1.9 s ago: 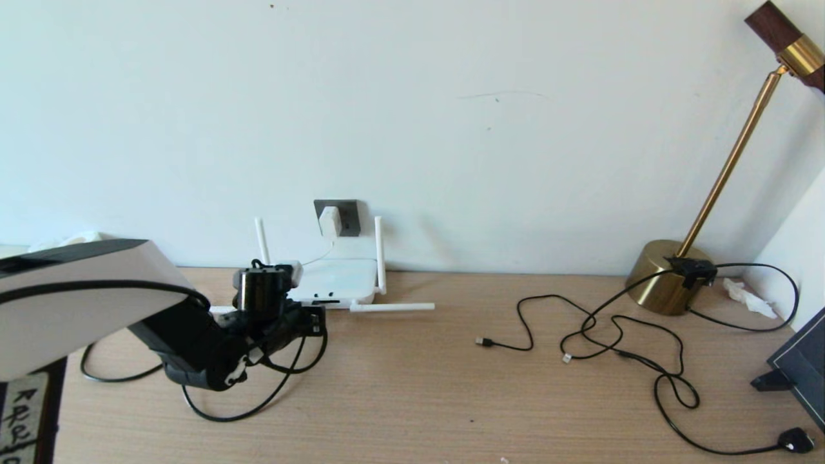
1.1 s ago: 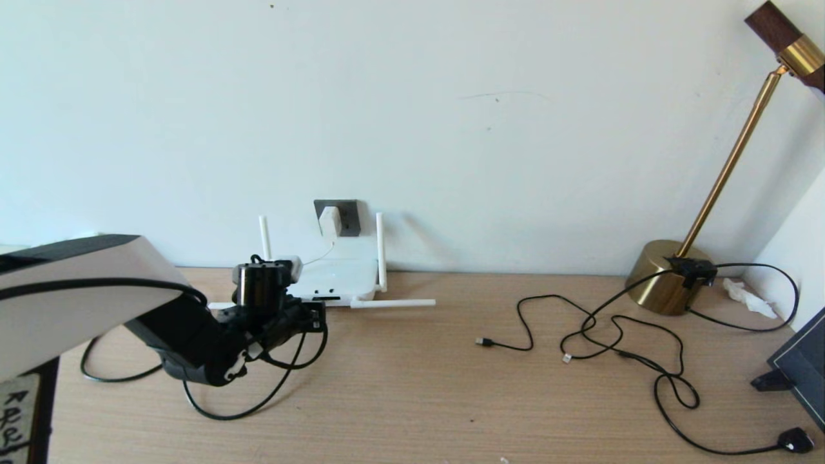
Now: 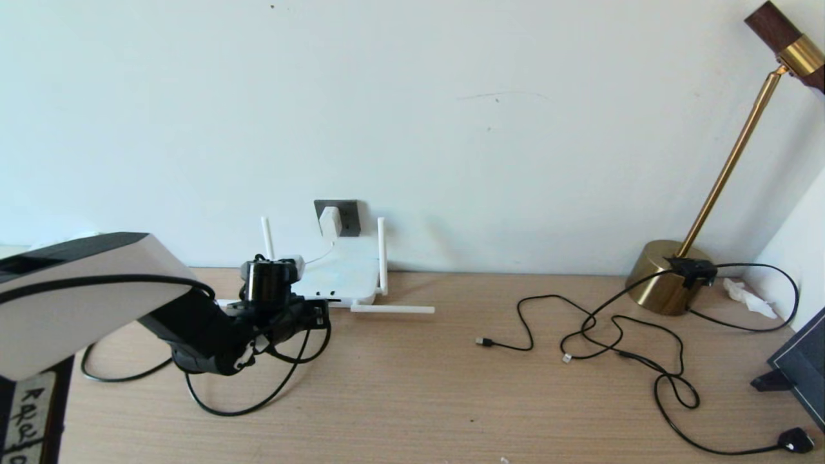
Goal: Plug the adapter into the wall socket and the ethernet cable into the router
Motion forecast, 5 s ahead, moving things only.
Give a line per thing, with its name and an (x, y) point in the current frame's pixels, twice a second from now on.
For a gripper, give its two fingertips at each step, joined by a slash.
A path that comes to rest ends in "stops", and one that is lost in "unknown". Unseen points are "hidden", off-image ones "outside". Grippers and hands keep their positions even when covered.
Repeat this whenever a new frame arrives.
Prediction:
black robot gripper: (314, 299)/(324, 302) (316, 298)/(325, 301) (317, 298)/(326, 300) (317, 298)/(326, 300) (317, 298)/(326, 300) (317, 298)/(326, 300) (316, 297)/(328, 301) (314, 296)/(335, 303) (313, 295)/(339, 304) (303, 270)/(320, 277) (146, 192)/(155, 201)

